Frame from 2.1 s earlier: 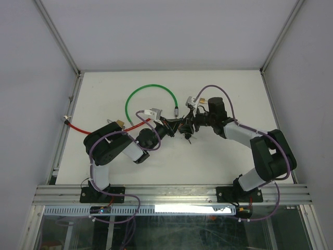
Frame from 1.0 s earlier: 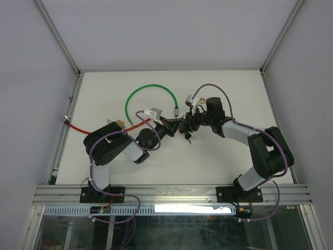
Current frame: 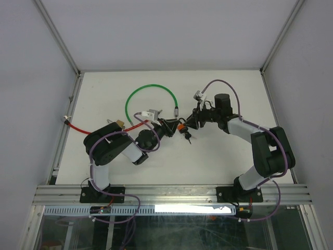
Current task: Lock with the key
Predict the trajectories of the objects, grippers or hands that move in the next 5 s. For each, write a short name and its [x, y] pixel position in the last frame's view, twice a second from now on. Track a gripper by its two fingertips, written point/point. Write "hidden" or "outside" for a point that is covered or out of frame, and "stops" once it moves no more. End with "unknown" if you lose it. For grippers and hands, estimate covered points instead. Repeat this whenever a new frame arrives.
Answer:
robot's left gripper: [177, 119]/[179, 120] [150, 121]/[155, 119] [144, 122]/[149, 119] [143, 122]/[150, 118] [158, 116]/[168, 115] [201, 118]/[196, 120] [221, 120]/[210, 110] [237, 125]/[225, 109] [233, 122]/[220, 108] [216, 108]/[205, 97] [201, 95]/[200, 88]
robot's right gripper: [183, 124]/[186, 120] [168, 131]/[171, 125] [168, 132]/[170, 130] [175, 122]/[175, 122] [202, 107]/[202, 107] [204, 107]/[211, 106] [200, 105]/[207, 102] [199, 106]/[206, 103] [193, 110]/[201, 106] [193, 112]/[200, 107] [192, 113]/[200, 107]

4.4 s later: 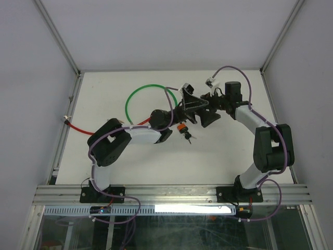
orange padlock: [182, 127] [182, 127] [182, 127] [182, 127] [182, 127] [182, 127] [182, 127] [182, 127] [180, 128] [176, 132] [177, 137]
robot's left gripper: [220, 115]/[209, 102] [206, 95]/[202, 88] [196, 100]/[201, 93] [156, 106]/[170, 104] [147, 128]/[164, 129] [141, 130]/[157, 129] [141, 130]/[157, 128] [145, 130]/[160, 129] [153, 131]/[162, 130] [155, 131]/[165, 136] [159, 135]/[169, 145]
robot's right gripper: [193, 112]/[200, 107] [192, 113]/[200, 107] [189, 117]/[197, 110] [185, 124]/[193, 113] [177, 133]/[184, 122] [179, 132]/[185, 124] [180, 131]/[185, 125] [181, 131]/[185, 125] [181, 132]/[183, 125] [179, 137]/[178, 129] [181, 147]/[178, 139]

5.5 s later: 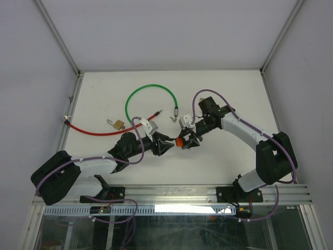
orange padlock: [178, 142] [178, 142] [178, 143] [177, 142] [175, 139] [173, 140] [171, 140] stops
black-headed keys: [189, 146] [189, 146] [188, 147] [188, 147] [185, 141] [183, 139] [183, 140] hidden hidden [182, 143] hidden
robot's left gripper: [169, 138]/[174, 144] [173, 142]/[173, 143] [172, 141]/[175, 145] [172, 142]/[173, 142] [171, 139]/[172, 140] [169, 140]/[169, 140] [166, 141]/[167, 141] [166, 139]/[166, 140] [165, 139]/[165, 140] [160, 135]/[164, 144] [161, 139]/[163, 143]
robot's right gripper: [181, 148]/[178, 139] [182, 148]/[178, 140] [181, 148]/[178, 140] [181, 149]/[177, 140] [181, 149]/[177, 135] [181, 147]/[175, 130] [178, 143]/[174, 135] [174, 144]/[172, 139] stops

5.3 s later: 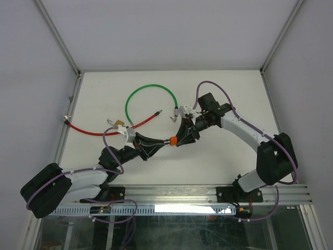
orange padlock: [172, 141] [172, 141] [173, 142] [174, 141] [176, 140] [177, 139] [178, 137] [178, 136] [177, 136] [173, 140] [168, 144]
robot's left gripper: [163, 141]/[164, 143] [165, 143]/[165, 143] [168, 143]/[168, 144] [169, 142]/[169, 142] [172, 139]/[172, 139] [176, 132]/[176, 132] [174, 134]/[174, 134] [174, 138]/[174, 138] [175, 140]/[175, 141] [172, 145]/[172, 145] [169, 150]/[169, 151]
robot's right gripper: [176, 145]/[174, 141] [176, 145]/[174, 141] [177, 146]/[175, 142] [177, 145]/[175, 142] [177, 147]/[176, 144] [177, 144]/[176, 141] [179, 140]/[178, 137] [180, 138]/[179, 135] [179, 137]/[178, 134] [175, 140]/[174, 137] [169, 145]/[168, 142]

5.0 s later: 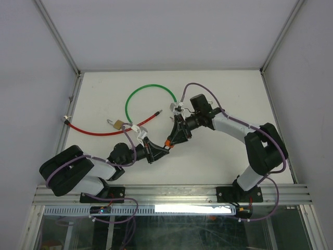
orange padlock: [168, 144] [164, 147] [163, 151] [161, 154] [166, 147] [170, 140] [172, 134] [174, 129] [175, 129] [174, 132] [173, 134]
black-headed keys: hidden hidden hidden hidden hidden [180, 136] [183, 133] [185, 130] [186, 131] [185, 131] [183, 130]
robot's left gripper: [169, 150]/[169, 151] [165, 153]/[165, 153] [163, 155]/[163, 155] [161, 161]/[161, 161] [161, 161]/[162, 161] [164, 144]/[165, 146] [165, 141]/[168, 144] [166, 136]/[169, 138] [172, 132]/[172, 132] [167, 131]/[167, 131] [167, 137]/[168, 138]
robot's right gripper: [169, 144]/[168, 142] [165, 147]/[164, 145] [163, 151]/[162, 149] [160, 157]/[160, 155] [157, 156]/[156, 154] [170, 138]/[169, 136] [173, 134]/[173, 133] [175, 127]/[174, 126] [175, 127]/[174, 126] [179, 125]/[177, 115] [185, 136]/[182, 123]

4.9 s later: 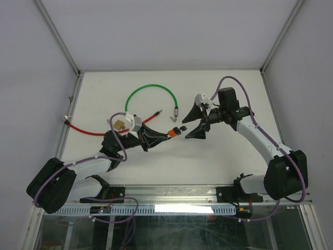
black-headed keys: [183, 129] [184, 134] [183, 131] [185, 136] hidden hidden hidden hidden hidden [185, 136] [185, 136]
robot's left gripper: [167, 136]/[167, 137] [168, 138]/[168, 138] [167, 137]/[167, 137] [169, 141]/[169, 142] [169, 140]/[169, 141] [160, 133]/[164, 146] [164, 137]/[166, 141] [164, 136]/[165, 140] [165, 135]/[166, 136] stops
robot's right gripper: [185, 136]/[182, 122] [183, 131]/[182, 129] [183, 134]/[180, 119] [179, 143]/[175, 131] [175, 140]/[174, 137] [178, 138]/[176, 134] stops

